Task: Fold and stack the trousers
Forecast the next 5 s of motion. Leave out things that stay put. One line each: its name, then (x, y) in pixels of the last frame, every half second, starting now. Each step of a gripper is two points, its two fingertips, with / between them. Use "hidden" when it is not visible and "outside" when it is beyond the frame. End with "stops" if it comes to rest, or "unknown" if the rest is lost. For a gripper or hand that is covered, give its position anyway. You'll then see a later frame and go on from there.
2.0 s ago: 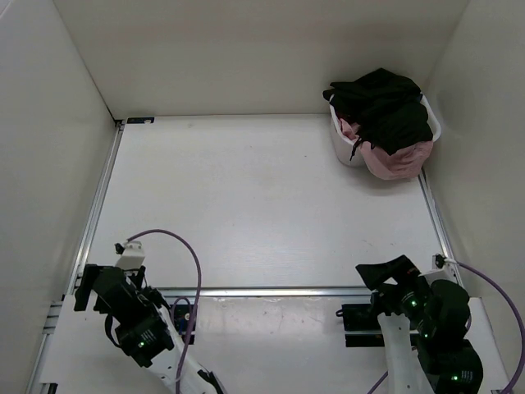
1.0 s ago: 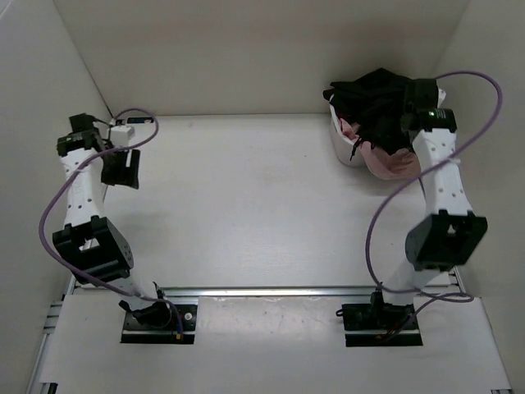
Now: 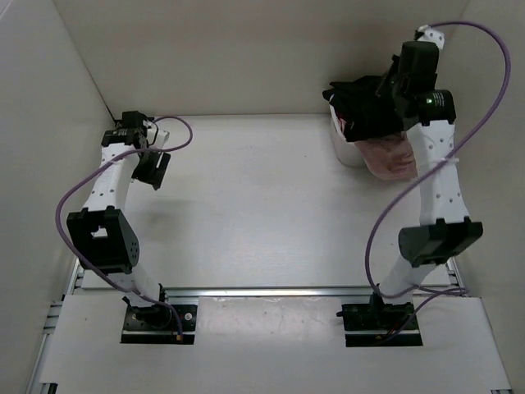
black trousers: (379, 105) (303, 115) (277, 141) (288, 180) (292, 192) (288, 191) (257, 186) (266, 216) (285, 223) (285, 223) (273, 220)
robot's left gripper: (135, 181)/(157, 188) (124, 177)/(150, 182) (122, 167)/(147, 173) (170, 216)/(187, 229) (179, 238)/(193, 256) (178, 240)/(178, 240) (85, 174)/(85, 174) (180, 114)/(180, 114) (268, 149)/(280, 170) (283, 180)/(294, 196) (248, 190)/(248, 190)
robot's right gripper: (387, 86)/(387, 86) (294, 53)/(294, 53) (294, 106)/(294, 106) (326, 186)/(351, 197) (304, 206)/(330, 212) (311, 216)/(319, 217) (286, 238)/(286, 238) (351, 266)/(358, 268) (348, 247)/(369, 255) (345, 259)/(369, 269) (339, 253)/(363, 263)

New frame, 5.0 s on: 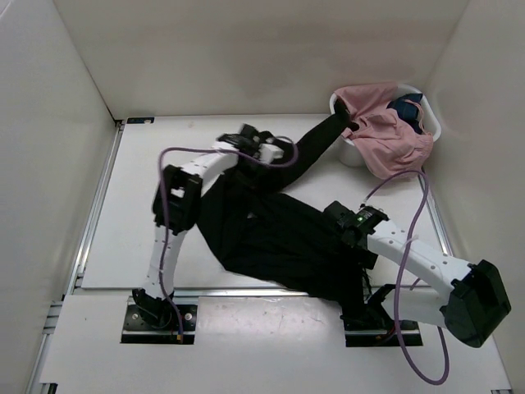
black trousers: (274, 220) (218, 205) (217, 204) (217, 203) (229, 193) (249, 197) (263, 222) (268, 221) (273, 212) (272, 214) (267, 221)
robot's left gripper: (256, 192)/(256, 192) (192, 183)/(199, 186) (125, 174)/(152, 176) (134, 214)/(159, 213) (143, 199)/(143, 199) (129, 212)/(130, 212) (127, 217)/(149, 222) (163, 195)/(183, 195) (173, 191)/(173, 191) (91, 171)/(91, 171) (107, 261)/(123, 263)
robot's right gripper: (339, 254)/(364, 264) (316, 223)/(340, 228) (297, 227)/(318, 235) (297, 233)/(297, 233) (343, 189)/(343, 189) (362, 192)/(362, 192) (395, 219)/(395, 219) (387, 229)/(387, 229) (403, 207)/(403, 207) (431, 175)/(431, 175) (417, 224)/(417, 224)

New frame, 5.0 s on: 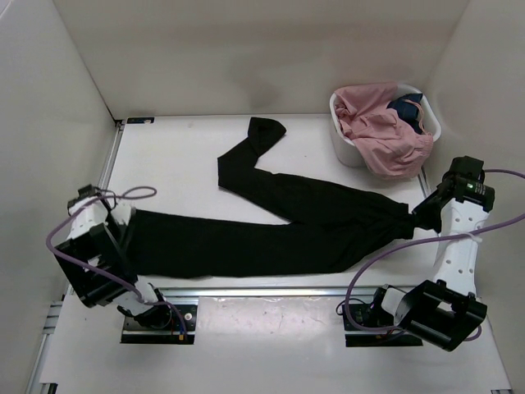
black trousers: (267, 221) (259, 224) (259, 223) (254, 201) (277, 190) (275, 218) (274, 227) (274, 223) (275, 207) (268, 240) (268, 240)
robot's left gripper: (107, 262)/(123, 263) (91, 211)/(113, 210) (129, 225)/(133, 225) (95, 161)/(95, 161) (82, 184)/(82, 184) (89, 240)/(89, 240) (90, 245)/(90, 245) (77, 231)/(77, 231) (77, 210)/(77, 210) (85, 275)/(88, 275) (66, 308)/(86, 307)
robot's right gripper: (417, 224)/(417, 224) (413, 226)/(413, 226) (412, 225)/(412, 225) (428, 190)/(428, 190) (418, 210)/(418, 210) (394, 251)/(410, 272) (380, 251)/(393, 276) (386, 258)/(386, 258) (404, 227)/(404, 227) (397, 282)/(397, 282) (401, 284)/(401, 284)

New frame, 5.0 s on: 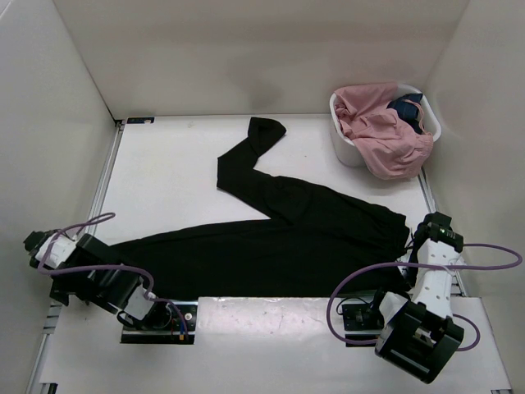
black trousers: (268, 240) (268, 240) (268, 240) (259, 235) (253, 231) (253, 231) (249, 232) (247, 234) (246, 234) (247, 233) (252, 223)
robot's left gripper: (68, 304)/(87, 302) (55, 242)/(77, 245) (83, 255)/(106, 260) (102, 227)/(102, 227) (90, 198)/(115, 203) (223, 156)/(239, 170) (220, 186)/(221, 188) (200, 132)/(219, 141) (221, 143)/(237, 149) (218, 147)/(218, 147) (102, 128)/(102, 128)
robot's right gripper: (401, 284)/(401, 284) (401, 282)/(401, 282) (408, 264)/(412, 270) (396, 246)/(402, 253) (398, 224)/(410, 239) (388, 200)/(404, 219) (378, 216)/(378, 216) (374, 209)/(374, 209) (371, 209)/(371, 209) (376, 207)/(376, 207) (410, 196)/(410, 196)

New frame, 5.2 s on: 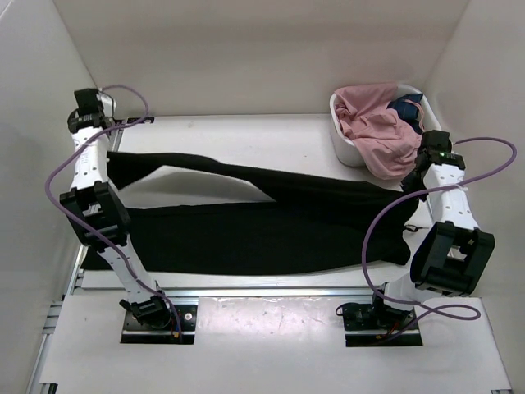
black trousers: (254, 220) (247, 229) (244, 237) (243, 243) (243, 239) (243, 232) (244, 242) stops
robot's left gripper: (84, 148)/(84, 148) (77, 180)/(77, 180) (78, 261)/(78, 261) (69, 249)/(69, 249) (70, 177)/(70, 177) (70, 226)/(70, 226) (87, 271)/(87, 271) (88, 276)/(88, 276) (89, 279)/(89, 279) (90, 281)/(90, 281) (90, 284)/(90, 284)
robot's right gripper: (411, 197)/(411, 197) (411, 201)/(411, 201) (397, 269)/(397, 269) (403, 254)/(403, 254) (409, 206)/(409, 206) (408, 222)/(408, 222) (409, 250)/(409, 250) (408, 248)/(412, 254) (400, 232)/(406, 245) (375, 223)/(375, 223) (382, 251)/(382, 251)

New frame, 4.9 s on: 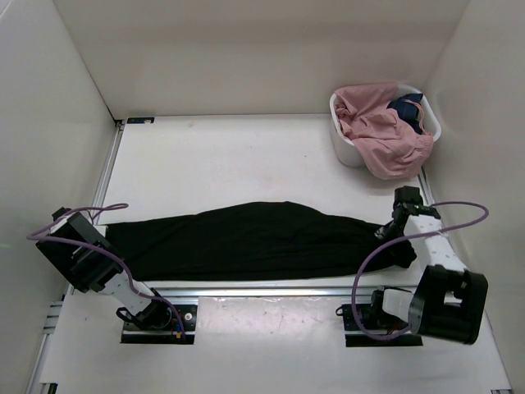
black trousers: (246, 244) (246, 245) (246, 245) (246, 245) (245, 241) (244, 240) (245, 237) (236, 233) (227, 236) stops
robot's left gripper: (90, 283)/(90, 283) (89, 284)/(89, 284) (89, 285)/(89, 285) (87, 284)/(88, 284) (85, 283)/(90, 283) (89, 256)/(96, 255) (125, 250)/(128, 250) (133, 225)/(136, 225) (133, 225)/(136, 225) (132, 224)/(135, 225) (129, 216)/(135, 217)
robot's right gripper: (379, 248)/(379, 248) (385, 267)/(385, 267) (389, 242)/(403, 269) (381, 258)/(391, 284) (390, 244)/(390, 244) (398, 238)/(398, 238) (391, 207)/(391, 207) (278, 221)/(278, 221) (249, 229)/(249, 229) (228, 239)/(242, 231) (225, 212)/(236, 207)

